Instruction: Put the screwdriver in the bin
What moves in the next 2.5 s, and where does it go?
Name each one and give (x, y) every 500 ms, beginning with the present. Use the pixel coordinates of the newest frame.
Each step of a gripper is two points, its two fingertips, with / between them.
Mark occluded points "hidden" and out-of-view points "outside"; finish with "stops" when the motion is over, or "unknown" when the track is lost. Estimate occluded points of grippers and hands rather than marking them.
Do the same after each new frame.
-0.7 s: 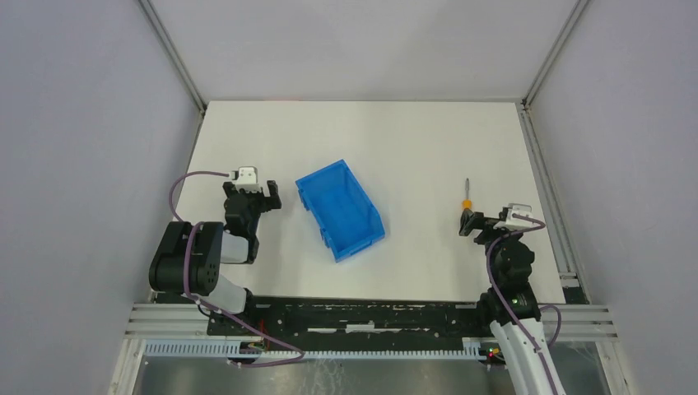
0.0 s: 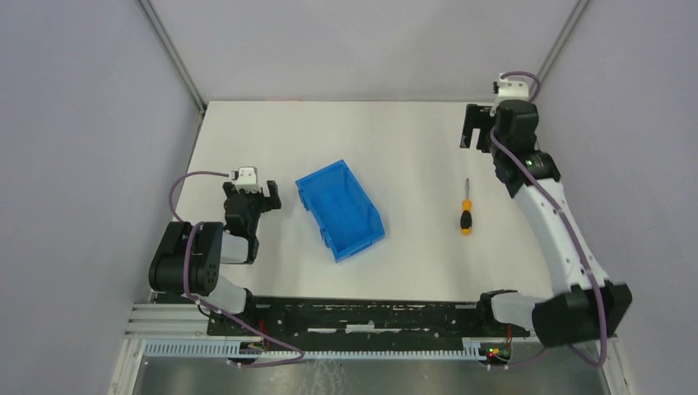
screwdriver with black and orange handle: (467, 207) (467, 207) (467, 174) (428, 184) (382, 204) (349, 216)
right gripper: (464, 147)/(482, 151) (459, 212)/(471, 212) (463, 184)/(474, 184) (425, 194)/(436, 192) (379, 214)/(389, 209) (345, 225)/(358, 218)

